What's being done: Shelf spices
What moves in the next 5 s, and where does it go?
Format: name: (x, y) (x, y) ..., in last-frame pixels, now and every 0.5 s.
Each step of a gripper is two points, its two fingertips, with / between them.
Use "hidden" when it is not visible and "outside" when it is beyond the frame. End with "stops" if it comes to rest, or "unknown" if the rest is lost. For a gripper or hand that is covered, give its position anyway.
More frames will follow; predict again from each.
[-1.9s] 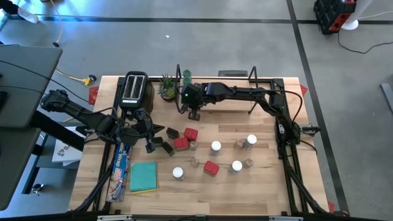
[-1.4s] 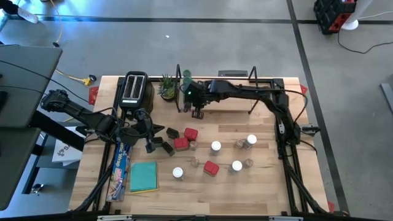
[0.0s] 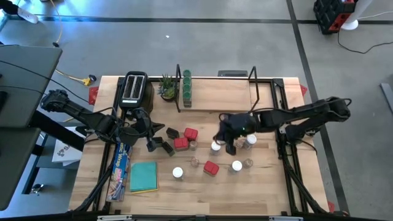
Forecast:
white-capped spice jar: (235, 168) (235, 168) hidden hidden hidden hidden hidden hidden (198, 85) stops
robot's right gripper: (213, 139)/(213, 138) (228, 162)/(225, 151) (238, 175)/(232, 162) (240, 173)/(233, 162) (235, 168)/(232, 160) (219, 125)/(219, 116) (204, 94)/(206, 87) (201, 93)/(201, 86) (196, 89)/(197, 79) (197, 86)/(198, 76) (203, 106)/(203, 103)

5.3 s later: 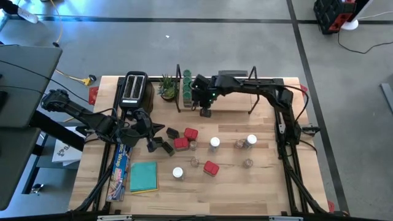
robot's right gripper: (200, 105)/(200, 105) (198, 98)/(198, 98) (197, 91)/(197, 91) (196, 87)/(196, 87) (196, 86)/(196, 86) (198, 86)/(198, 86) (204, 81)/(204, 81) (201, 78)/(201, 78) (205, 80)/(205, 80) (197, 90)/(197, 90) (196, 86)/(196, 86)

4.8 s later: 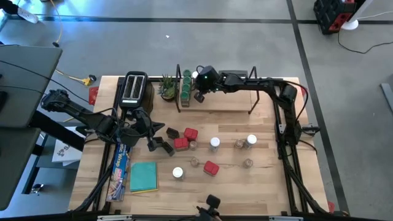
robot's right gripper: (196, 87)/(196, 87) (196, 84)/(196, 84) (193, 85)/(193, 85) (205, 105)/(205, 105) (215, 141)/(215, 140) (214, 144)/(213, 134) (213, 145)/(212, 133) (213, 148)/(208, 135) (219, 147)/(210, 137) (218, 147)/(210, 138) (213, 144)/(209, 137)

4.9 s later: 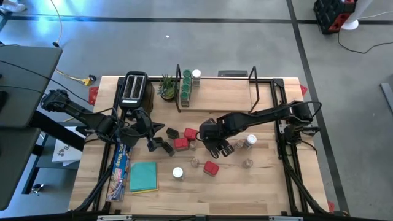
white-capped spice jar: hidden hidden hidden hidden (199, 93) (199, 92) (199, 92) (198, 89) (197, 88) (197, 87) (197, 85)
robot's right gripper: (215, 145)/(211, 138) (206, 112)/(206, 104) (202, 96)/(204, 89) (199, 94)/(200, 85) (201, 94)/(203, 84) (206, 104)/(208, 99) (200, 100)/(200, 99) (200, 95)/(200, 94) (197, 97)/(197, 97) (195, 94)/(195, 94) (195, 90)/(195, 90)

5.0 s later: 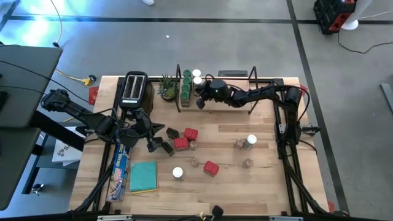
robot's right gripper: (195, 90)/(196, 90) (200, 95)/(200, 95) (202, 88)/(202, 88) (200, 87)/(201, 86) (204, 84)/(205, 84) (232, 117)/(232, 116) (250, 135)/(252, 128) (251, 135)/(257, 125) (248, 144)/(254, 134) (248, 140)/(255, 132) (246, 137)/(251, 132)

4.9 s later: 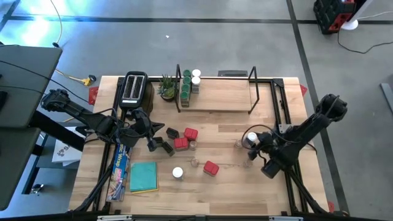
white-capped spice jar: (250, 140) (234, 126) (213, 111) (196, 99) (196, 98) (195, 97) (195, 96) (195, 94) stops
robot's right gripper: (246, 138)/(251, 133) (228, 125)/(232, 118) (204, 104)/(205, 98) (192, 99)/(193, 92) (192, 97)/(194, 88) (198, 106)/(198, 97) (196, 107)/(196, 105) (197, 99)/(198, 98) (193, 100)/(193, 99) stops

